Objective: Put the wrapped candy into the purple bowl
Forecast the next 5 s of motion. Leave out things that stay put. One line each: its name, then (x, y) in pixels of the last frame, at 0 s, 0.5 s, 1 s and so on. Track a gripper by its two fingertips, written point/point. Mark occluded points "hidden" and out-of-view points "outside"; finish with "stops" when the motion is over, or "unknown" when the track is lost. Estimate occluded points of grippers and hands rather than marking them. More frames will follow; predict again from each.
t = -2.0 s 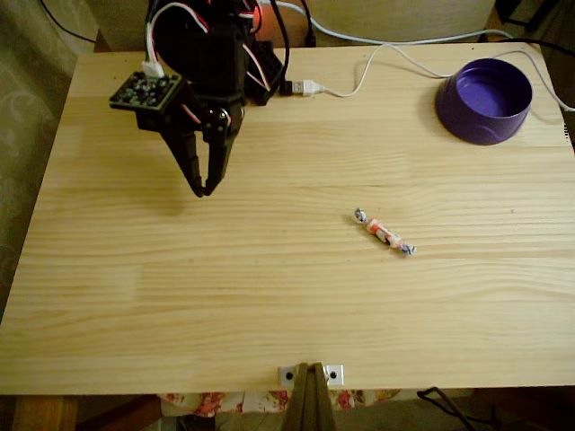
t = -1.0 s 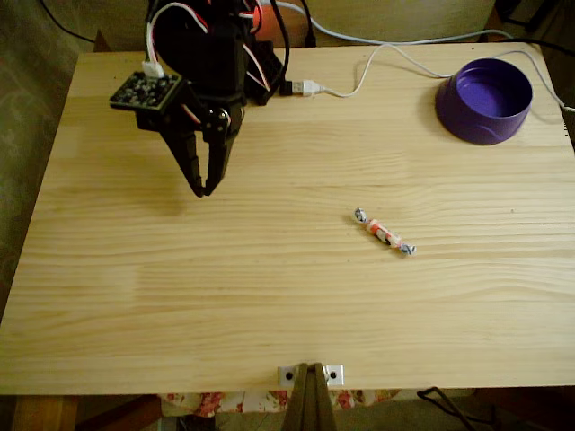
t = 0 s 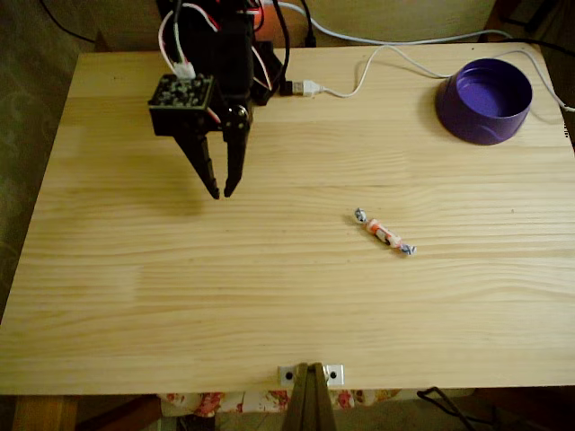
gripper: (221, 199)/(226, 199) (218, 199)/(220, 199) (241, 191)/(243, 191) (294, 211)/(296, 210) (349, 225)/(355, 221) (386, 237)/(409, 219) (381, 245)/(402, 226) (366, 242)/(385, 224) (375, 240)/(393, 222) (373, 243)/(390, 226) (371, 246)/(382, 236)

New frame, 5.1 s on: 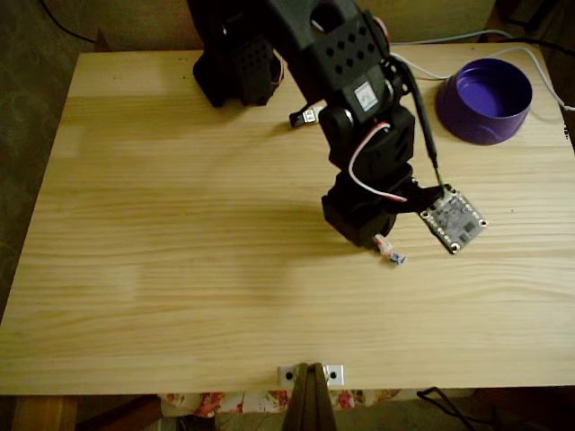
wrapped candy: (377, 238) (375, 239) (428, 184) (500, 83) (523, 23) (521, 37) (529, 40) (491, 93) (489, 102) stops
gripper: (370, 245)/(378, 238) (367, 244)/(375, 238) (405, 225)/(418, 219) (508, 93)/(517, 80) (524, 24)/(524, 13) (522, 65)/(521, 55) (531, 55)/(530, 46) (531, 56)/(529, 36) (539, 60)/(539, 56) (484, 130)/(486, 127) (147, 221)/(151, 220)

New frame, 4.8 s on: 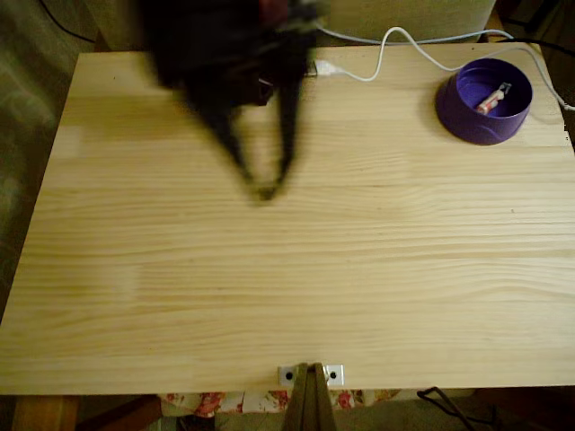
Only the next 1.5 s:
gripper: (283, 206)/(287, 205) (149, 206)/(152, 207) (202, 197)/(204, 197) (209, 198)/(211, 198)

